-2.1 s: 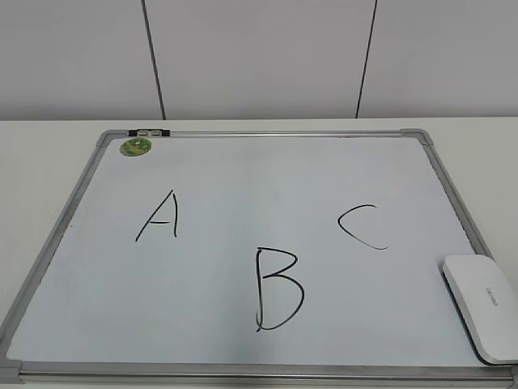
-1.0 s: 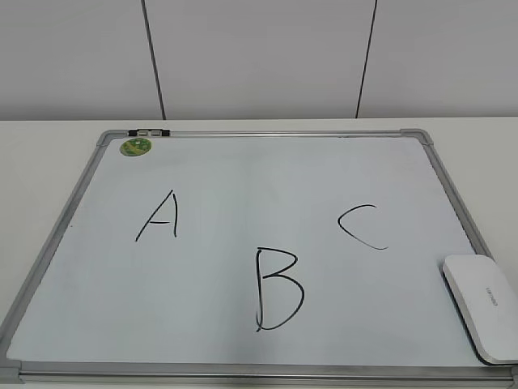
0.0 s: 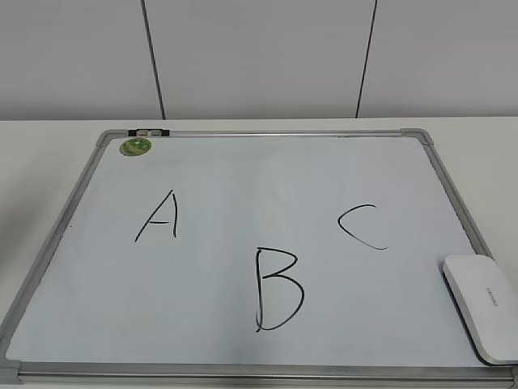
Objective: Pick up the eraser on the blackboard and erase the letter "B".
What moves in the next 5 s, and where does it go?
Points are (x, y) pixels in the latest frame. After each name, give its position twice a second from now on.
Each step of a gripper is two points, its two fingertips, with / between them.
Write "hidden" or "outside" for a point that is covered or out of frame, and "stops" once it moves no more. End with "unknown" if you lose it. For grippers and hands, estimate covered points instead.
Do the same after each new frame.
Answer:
robot's left gripper: outside/(11, 176) (21, 189)/(63, 188) (48, 189)/(78, 191) (54, 200)/(82, 201) (59, 205)/(86, 206) (66, 213)/(88, 214) (81, 216)/(85, 216) stops
robot's right gripper: outside outside outside outside outside outside outside outside outside outside (508, 300)/outside

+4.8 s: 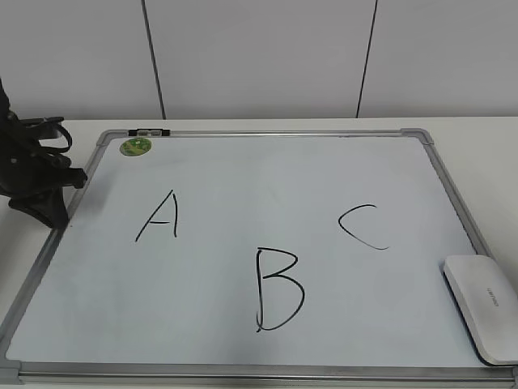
white board eraser: (489, 307) (489, 307) (489, 307) (489, 307) (490, 307) (493, 288) (434, 259) (357, 264) (326, 256) (324, 254) (281, 278)
robot's right gripper: outside (482, 299)/outside (471, 306)/outside (464, 316)/(513, 312) (466, 316)/(511, 312) (473, 293)/outside (405, 260)/(449, 250) (327, 278)/(365, 262) (296, 260)/(333, 247) (302, 262)/(337, 246) (253, 291)/(286, 268)

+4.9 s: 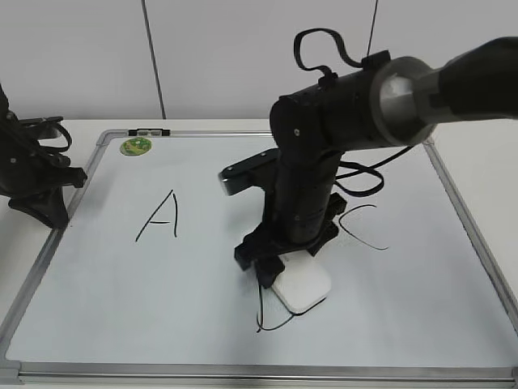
white board eraser: (289, 271) (240, 311) (241, 294) (259, 271) (273, 261) (266, 271) (270, 267) (288, 252) (308, 230) (327, 199) (400, 164)
robot's right gripper: (265, 282)/(298, 259) (216, 328)/(250, 297) (217, 327)/(250, 293) (231, 278)/(263, 251) (249, 267)/(283, 245) (238, 286)/(272, 263) (252, 274)/(285, 250) (271, 259)/(304, 237) (289, 248)/(321, 228) (297, 220)/(332, 200) (370, 170)/(411, 154)

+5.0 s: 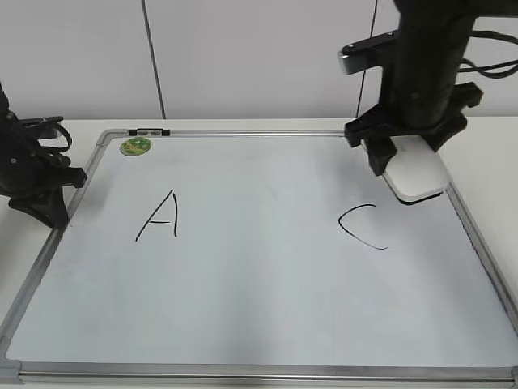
white board eraser: (407, 161) (458, 185) (447, 204) (444, 209) stops
robot's left gripper: (84, 216)/(85, 216) (84, 216)/(85, 216) (84, 216)/(85, 216) (84, 216)/(85, 216) (84, 216)/(86, 216) (84, 216)/(86, 216) (84, 216)/(86, 216) (84, 216)/(86, 216) (84, 216)/(86, 216) (83, 216)/(87, 216) (63, 206)/(93, 206)
robot's right gripper: (379, 168)/(419, 153) (434, 185)/(477, 179) (423, 205)/(462, 200) (423, 208)/(460, 202) (423, 212)/(462, 208) (425, 207)/(466, 203) (427, 204)/(469, 199) (427, 211)/(468, 206) (425, 218)/(471, 212) (431, 187)/(478, 180) (428, 155)/(474, 147)

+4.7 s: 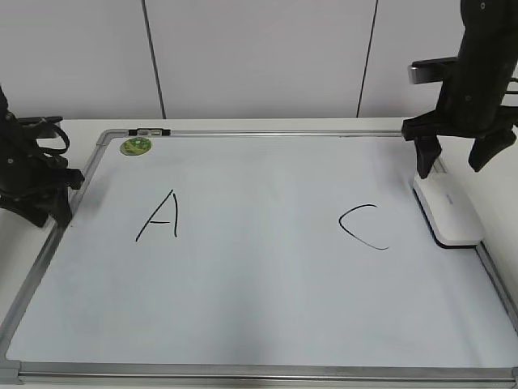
robot's left gripper: (73, 215)/(91, 215) (49, 175)/(82, 175) outside/(30, 81) outside outside outside outside outside outside outside outside
robot's right gripper: (425, 174)/(470, 167) (434, 124)/(482, 117) (500, 27)/outside outside outside outside outside outside outside outside outside

